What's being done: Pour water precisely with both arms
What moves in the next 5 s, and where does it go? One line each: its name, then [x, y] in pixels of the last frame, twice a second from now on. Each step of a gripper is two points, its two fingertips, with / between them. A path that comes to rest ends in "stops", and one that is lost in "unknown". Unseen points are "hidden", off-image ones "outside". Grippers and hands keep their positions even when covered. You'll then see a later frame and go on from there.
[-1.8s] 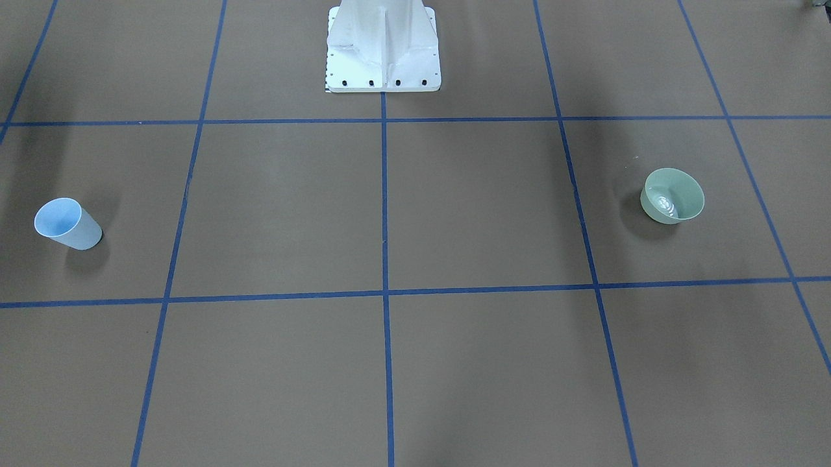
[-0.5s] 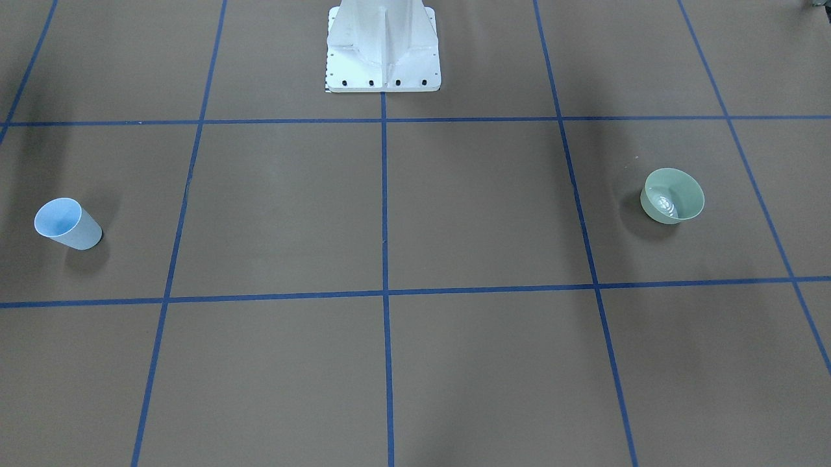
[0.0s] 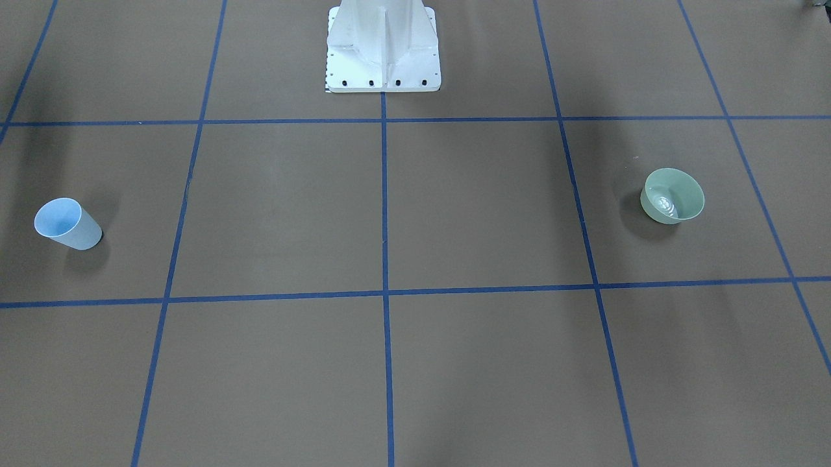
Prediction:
light green bowl: [673, 196] [673, 196] [673, 196] [672, 196] [672, 194] [669, 194] [626, 218] [582, 243] [522, 254] [448, 256] [380, 258]
robot's left gripper: outside [799, 180]/[759, 179] [737, 180]/[699, 181] [730, 195]/[692, 198] [706, 199]/[678, 200] [693, 192]/[692, 192] [712, 193]/[711, 193] [661, 239]/[660, 239] [507, 240]/[505, 241] [433, 249]/[432, 250] [408, 245]/[406, 246]

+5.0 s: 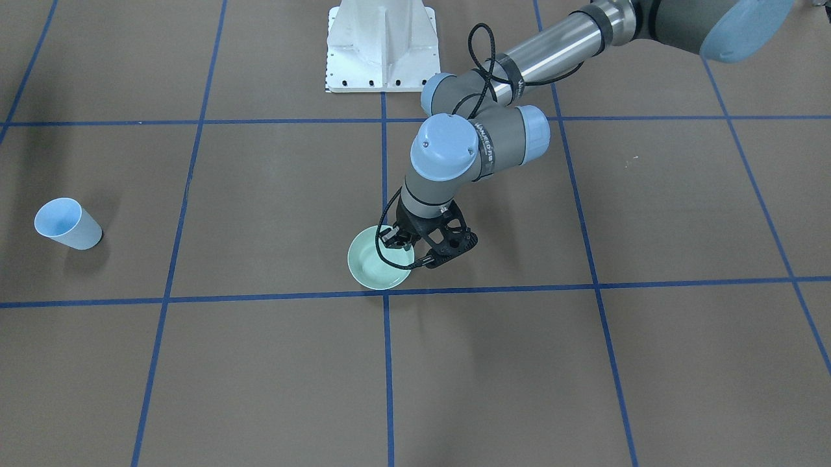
robot's left gripper: [408, 245]/[407, 246] [431, 251]/[402, 264] [462, 256]/[417, 278] [473, 253]/[428, 275] [536, 228]/[488, 241] [578, 216]/[528, 226] [594, 217]/[544, 226] [602, 218]/[552, 227] [603, 219]/[554, 228] [610, 219]/[560, 228] [622, 220]/[571, 228]
robot's right gripper: outside outside outside outside [40, 162]/outside [78, 170]/[25, 164] [89, 185]/[38, 179] [96, 197]/[46, 193] [102, 206]/[51, 202] [102, 211]/[50, 208] [96, 226]/[43, 223]

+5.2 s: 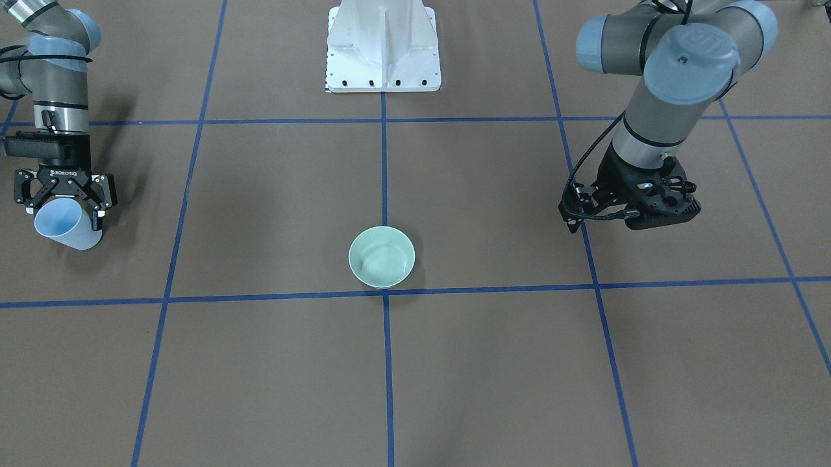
light blue cup: [69, 224] [65, 236] [62, 248] [59, 260] [132, 257] [208, 253] [272, 249] [294, 240] [316, 232] [322, 231] [328, 229]
robot's left gripper: [623, 220]/[573, 228] [624, 220]/[573, 228] [624, 220]/[574, 228] [626, 221]/[576, 229] [657, 227]/[604, 233] [700, 231]/[646, 235] [754, 234]/[697, 235] [772, 234]/[714, 234] [774, 234]/[717, 235] stops
robot's right gripper: [96, 232]/[42, 230] [96, 240]/[42, 238] [89, 254]/[47, 253] [87, 270]/[44, 273] [138, 283]/[91, 293] [227, 275]/[182, 295] [302, 254]/[265, 275] [312, 246]/[281, 266] [324, 235]/[298, 253] [324, 224]/[306, 239] [323, 226]/[312, 239]

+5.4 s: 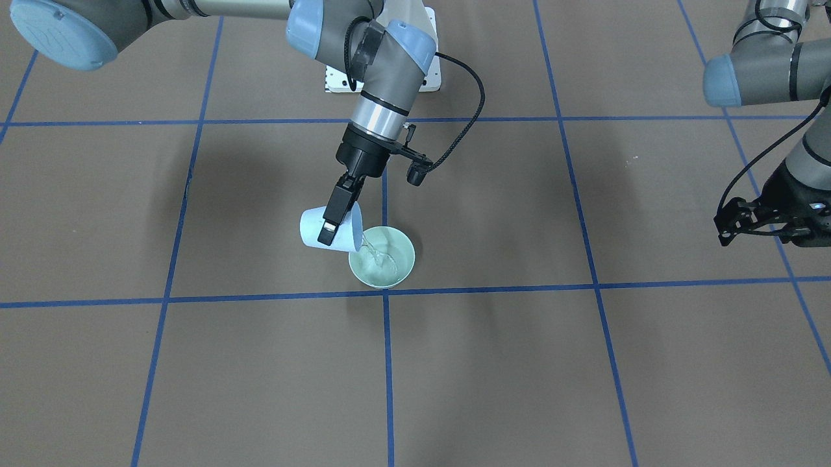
light blue cup: [332, 228] [336, 225] [339, 222] [327, 222] [302, 226] [277, 230] [184, 228] [77, 226] [14, 232] [7, 238] [0, 243]
robot's right gripper: [332, 231]/[324, 243] [333, 229]/[330, 237] [334, 229]/[332, 236] [347, 230]/[338, 237] [352, 242]/[329, 251] [309, 239]/[271, 249] [215, 248]/[168, 252] [106, 240]/[59, 242] [35, 246]/outside [10, 249]/outside [8, 255]/outside

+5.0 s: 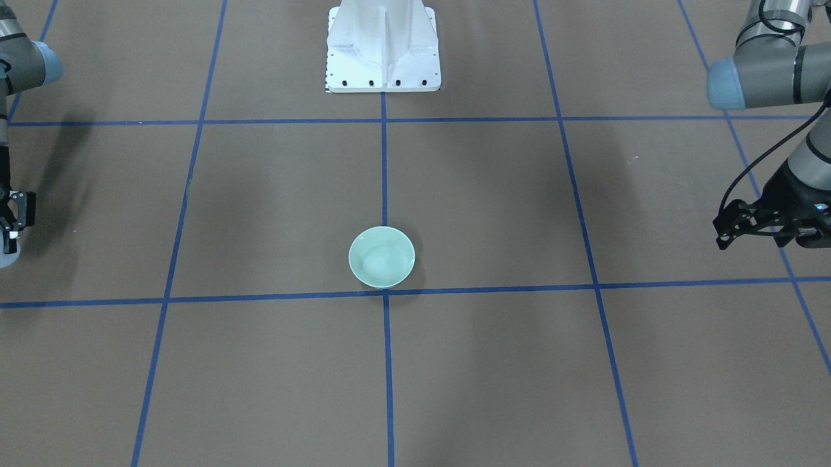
robot's left gripper: [775, 244]/[721, 245] [774, 245]/[720, 247] [774, 246]/[719, 247] [774, 246]/[719, 247] [774, 246]/[719, 247] [774, 246]/[719, 247] [775, 246]/[720, 247] [766, 252]/[711, 253] [674, 247]/[625, 250] [522, 217]/[476, 222] [447, 217]/[402, 222]
robot's right gripper: [7, 255]/outside [17, 256]/outside [21, 256]/outside [27, 256]/outside [33, 252]/outside [18, 246]/outside outside outside outside outside outside

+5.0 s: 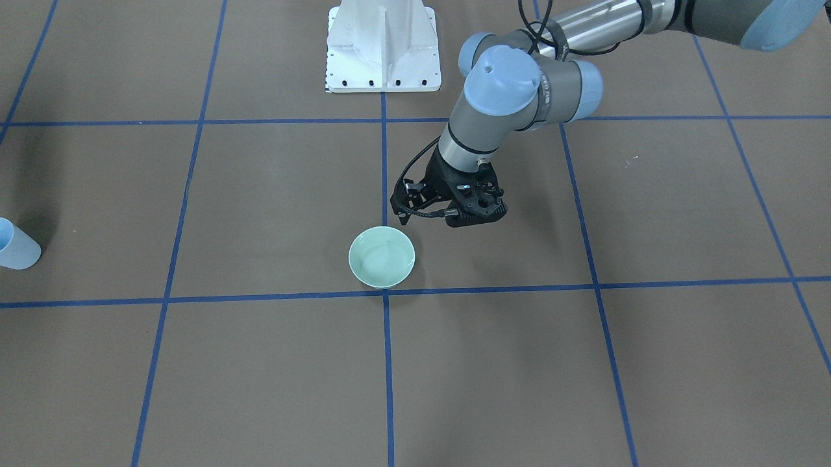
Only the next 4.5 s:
light green bowl: [382, 257] [382, 257] [382, 257] [386, 260] [395, 266] [488, 241] [593, 212] [622, 207] [639, 206] [640, 209]
robot's left gripper: [450, 214]/[405, 220] [431, 239]/[387, 245] [426, 250]/[390, 256] [411, 255]/[403, 257] [419, 263]/[417, 263] [510, 243]/[509, 243] [619, 216]/[618, 216] [657, 204]/[656, 204] [662, 211]/[660, 210] [675, 212]/[652, 209]

